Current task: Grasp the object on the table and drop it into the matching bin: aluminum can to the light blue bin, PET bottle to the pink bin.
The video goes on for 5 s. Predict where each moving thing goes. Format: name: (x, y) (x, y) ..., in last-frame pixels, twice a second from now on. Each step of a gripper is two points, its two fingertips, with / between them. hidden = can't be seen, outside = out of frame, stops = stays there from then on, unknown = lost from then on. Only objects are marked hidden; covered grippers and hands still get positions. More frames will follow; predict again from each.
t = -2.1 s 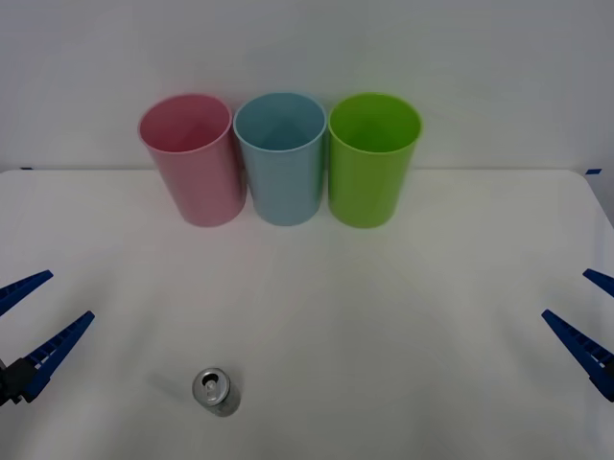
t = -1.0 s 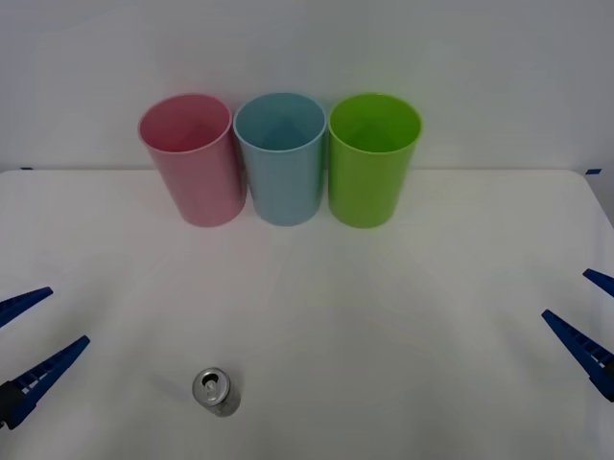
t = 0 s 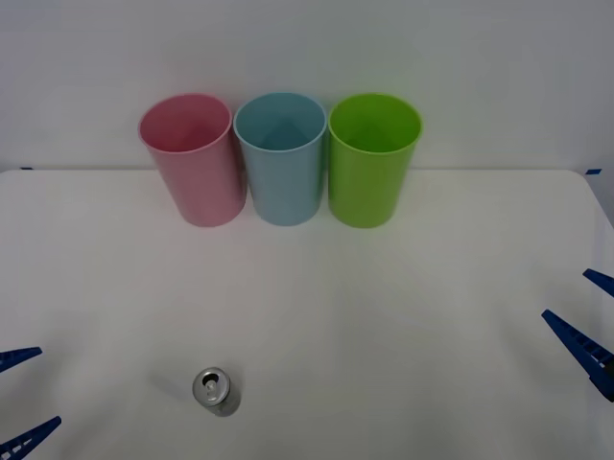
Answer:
robot's left gripper: (55, 416)/(37, 353) (85, 437)/(70, 368) (112, 444)/(94, 375) (130, 446)/(112, 379) (161, 442)/(139, 376) (185, 436)/(163, 371) (205, 430)/(181, 367) (222, 421)/(198, 360) (233, 417)/(209, 357) (243, 411)/(218, 352) (243, 408)/(221, 353)

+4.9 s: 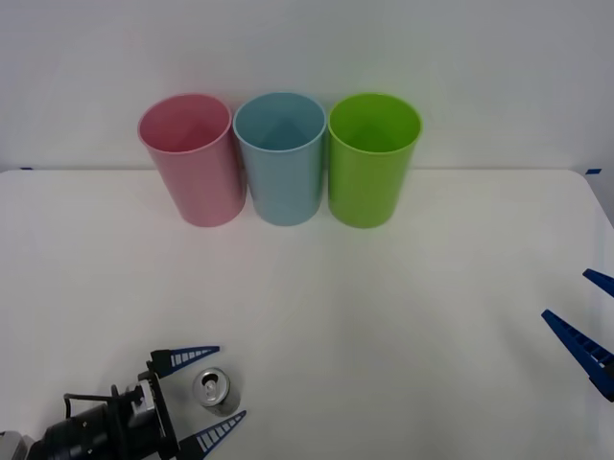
black aluminum soda can: (216, 392) (213, 384) (210, 379) (191, 362) (163, 340) (147, 311) (143, 277) (156, 232) (162, 191) (174, 147) (186, 111)
robot's left gripper: (244, 411)/(219, 351) (236, 390)/(227, 368) (231, 377)/(229, 373) (221, 358)/(219, 354) (185, 338)/(183, 335) (161, 308)/(159, 305) (164, 272)/(161, 270) (178, 228)/(176, 226) (185, 186)/(182, 184) (195, 144)/(193, 142) (205, 100)/(202, 99)

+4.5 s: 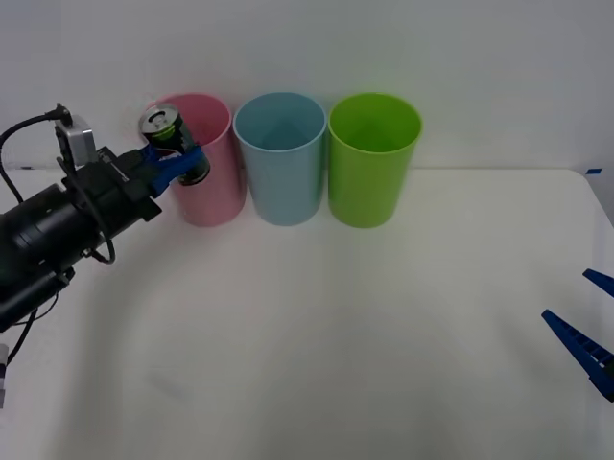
black aluminum soda can: (175, 144) (187, 108) (200, 73) (219, 51) (245, 42) (262, 74) (276, 122) (285, 153) hidden hidden hidden
robot's left gripper: (196, 141)/(193, 139) (205, 97)/(202, 95) (218, 64)/(215, 63) (237, 48)/(234, 47) (261, 38)/(258, 37) (281, 36)/(277, 35) (290, 37)/(278, 33) (313, 42)/(262, 26) (308, 44)/(258, 30) (291, 55)/(244, 43) (253, 82)/(208, 68)

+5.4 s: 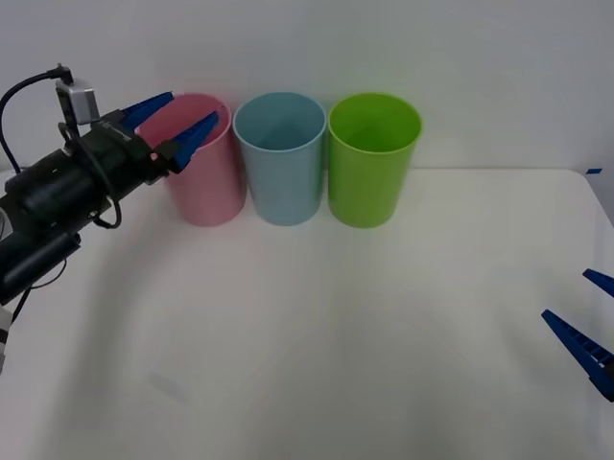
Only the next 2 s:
robot's left gripper: (213, 115)/(172, 97) (161, 168)/(126, 140) (106, 224)/(76, 189) (63, 282)/(33, 238) (48, 317)/(19, 271)

